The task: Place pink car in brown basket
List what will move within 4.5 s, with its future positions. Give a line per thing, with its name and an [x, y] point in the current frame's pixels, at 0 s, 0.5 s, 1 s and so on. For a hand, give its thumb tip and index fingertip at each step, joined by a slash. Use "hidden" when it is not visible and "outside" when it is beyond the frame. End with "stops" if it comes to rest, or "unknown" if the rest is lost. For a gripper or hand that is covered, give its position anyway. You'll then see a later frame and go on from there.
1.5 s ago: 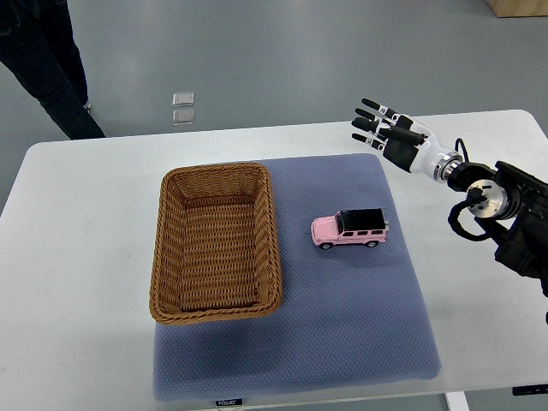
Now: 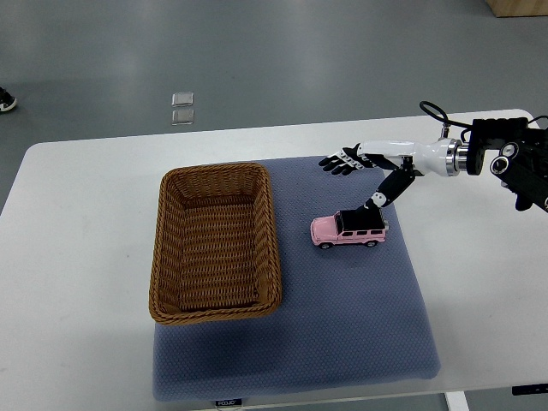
pink toy car: [349, 229] [349, 229] [349, 229] [349, 228] [347, 218] [327, 205] [281, 211] [236, 217] [223, 225] [219, 230]
white and black robot hand: [360, 210]/[324, 169] [365, 234]/[326, 193] [363, 241]/[327, 202] [360, 241]/[330, 211] [355, 229]/[329, 203] [336, 216]/[309, 189] [291, 221]/[265, 193] [247, 227]/[220, 198] [241, 198]/[223, 172] [240, 153]/[245, 131]

